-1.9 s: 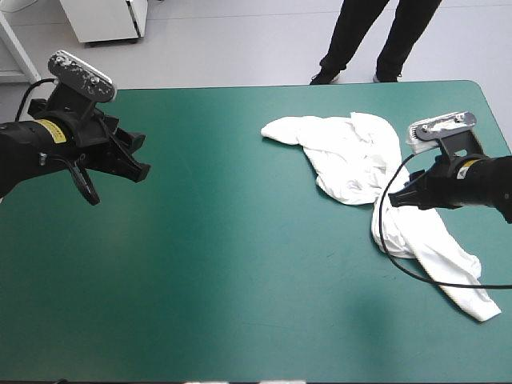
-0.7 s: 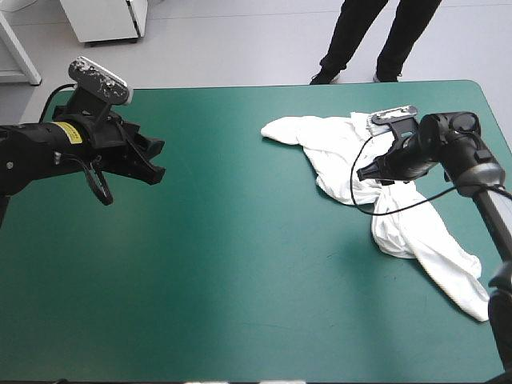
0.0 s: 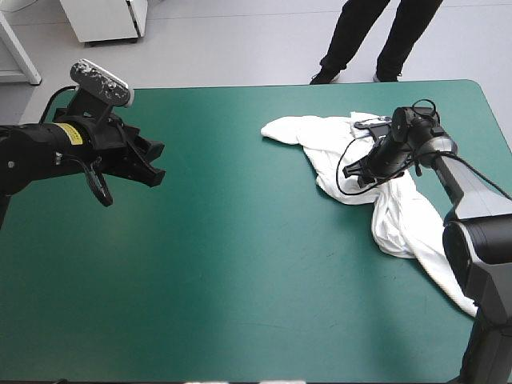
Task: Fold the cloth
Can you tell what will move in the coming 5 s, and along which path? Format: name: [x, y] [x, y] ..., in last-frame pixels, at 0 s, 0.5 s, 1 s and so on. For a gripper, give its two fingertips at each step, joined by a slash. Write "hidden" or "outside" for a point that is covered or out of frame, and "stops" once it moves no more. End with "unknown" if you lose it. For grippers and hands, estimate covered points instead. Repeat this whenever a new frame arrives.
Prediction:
white T-shirt: [384, 194] [375, 192] [344, 187] [273, 230] stops
left gripper: [165, 145]/[140, 130] [164, 146]/[140, 130] [161, 146]/[136, 130] [137, 145]/[110, 129] [129, 146]/[100, 130] [133, 155]/[109, 144] [137, 165]/[119, 157] [168, 159]/[154, 153] [178, 173]/[164, 166] [180, 175]/[171, 170] [182, 175]/[179, 173]
right gripper: [361, 186]/[376, 183] [354, 185]/[362, 183] [319, 192]/[324, 190] [235, 260]/[240, 259] [243, 247]/[257, 239] [299, 217]/[315, 212] [355, 186]/[372, 185] [355, 179]/[372, 179] [354, 176]/[371, 177] [362, 190]/[380, 188] [372, 205]/[390, 200]

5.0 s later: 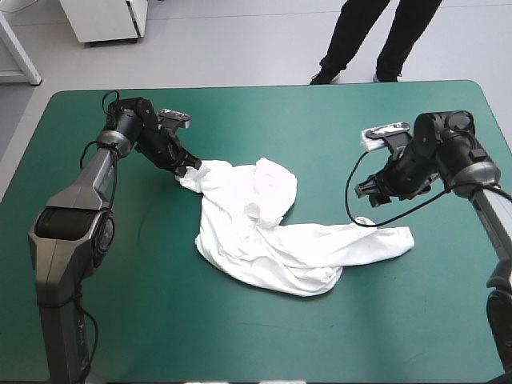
white T-shirt: [270, 230] [270, 230] [270, 229] [271, 224] [277, 194] [277, 226] [266, 266] [258, 237] stops
left gripper: [182, 175]/[179, 173] [185, 171]/[182, 169] [184, 167]/[181, 165] [167, 157]/[164, 154] [78, 119]/[75, 113] [18, 110]/[15, 102] [66, 129]/[63, 123] [162, 131]/[158, 128] [183, 129]/[175, 127] [173, 136]/[158, 133] [148, 159]/[130, 154]
right gripper: [373, 206]/[390, 201] [399, 236]/[413, 225] [397, 242]/[406, 236] [407, 228]/[411, 225] [472, 119]/[475, 112] [492, 75]/[496, 65] [428, 121]/[433, 113] [372, 164]/[377, 160] [379, 173]/[388, 170] [390, 158]/[404, 154] [390, 154]/[401, 148]

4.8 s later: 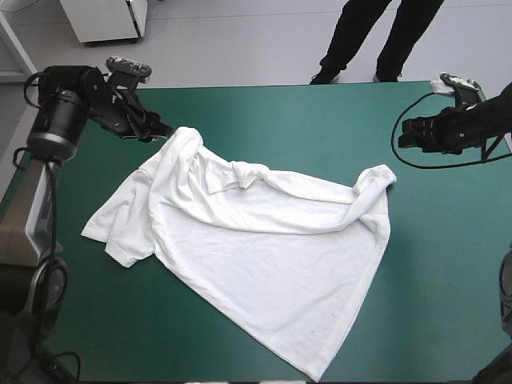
white T-shirt: [257, 238] [257, 238] [257, 238] [257, 238] [257, 238] [249, 234] [210, 227] [173, 221] stops
left gripper: [155, 140]/[139, 136] [139, 182]/[119, 176] [128, 202]/[108, 196] [128, 210]/[107, 205] [127, 211]/[117, 208] [102, 212]/[98, 210] [63, 191]/[59, 188] [41, 165]/[34, 161] [91, 168]/[75, 165] [154, 229]/[138, 223] [165, 309]/[151, 296]
right gripper: [399, 146]/[412, 142] [378, 163]/[388, 155] [360, 174]/[361, 155] [352, 177]/[347, 150] [351, 176]/[345, 149] [353, 176]/[347, 148] [342, 180]/[336, 151] [336, 185]/[328, 155] [350, 189]/[338, 161] [355, 189]/[342, 162] [354, 191]/[341, 164]

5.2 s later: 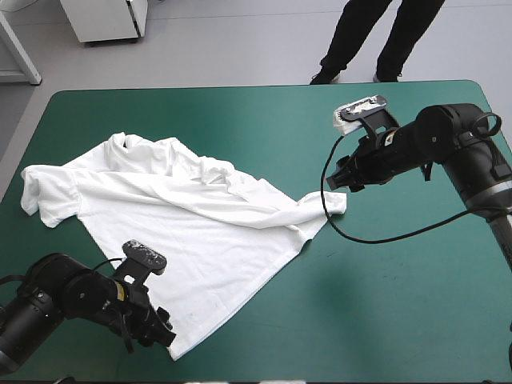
white T-shirt: [173, 222] [173, 222] [173, 222] [173, 222] [173, 222] [173, 222] [173, 226] [174, 223] [180, 214] [216, 175] [257, 150]
left gripper: [170, 327]/[154, 318] [172, 336]/[154, 332] [170, 366]/[157, 351] [181, 358]/[168, 342] [187, 341]/[182, 337] [189, 339]/[185, 336] [191, 351]/[187, 348] [190, 340]/[186, 336] [185, 298]/[181, 294] [139, 195]/[134, 189] outside
right gripper: [352, 191]/[339, 164] [351, 190]/[339, 162] [348, 190]/[336, 162] [343, 189]/[332, 162] [344, 187]/[333, 160] [349, 193]/[336, 174] [339, 204]/[333, 194] [336, 199]/[333, 195] [339, 176]/[335, 171] [382, 98]/[380, 91] outside

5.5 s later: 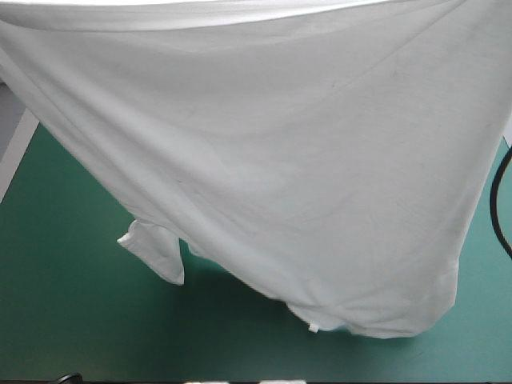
white T-shirt: [292, 140] [245, 148] [249, 78] [264, 45] [264, 61] [258, 100] [263, 130] [268, 170] [270, 205] [269, 224] [269, 230]
left gripper: outside outside outside outside [142, 21]/[138, 18] [149, 82]/[145, 79] [148, 163]/[144, 160] [148, 248]/[144, 245] [142, 308]/[138, 304] [138, 335]/[134, 331] [138, 338]/[134, 334]
right gripper: outside outside outside outside [373, 40]/[376, 36] [371, 84]/[373, 80] [382, 149]/[384, 144] [401, 221]/[402, 216] [408, 298]/[409, 294] [414, 332]/[415, 327] [411, 337]/[413, 333]

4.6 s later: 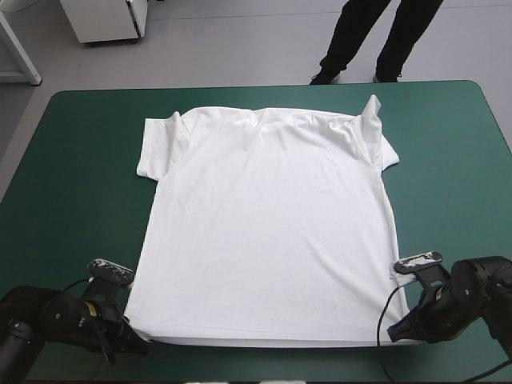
white T-shirt: [269, 226] [269, 230] [270, 235] [272, 240] [272, 240] [272, 240] [272, 240] [272, 240] [272, 240] [271, 240] [271, 229]
left gripper: [138, 338]/[134, 334] [138, 338]/[134, 334] [143, 279]/[132, 275] [149, 219]/[131, 215] [155, 200]/[138, 196] [163, 209]/[145, 205] [165, 209]/[150, 207] [164, 207]/[158, 205] [164, 201]/[160, 199] [163, 194]/[159, 192] [141, 168]/[137, 164]
right gripper: [414, 335]/[416, 330] [410, 338]/[412, 333] [400, 276]/[407, 272] [389, 215]/[402, 212] [377, 187]/[391, 181] [384, 179]/[398, 173] [381, 182]/[396, 176] [372, 187]/[391, 183] [367, 191]/[381, 188] [363, 194]/[369, 192] [389, 166]/[393, 162]

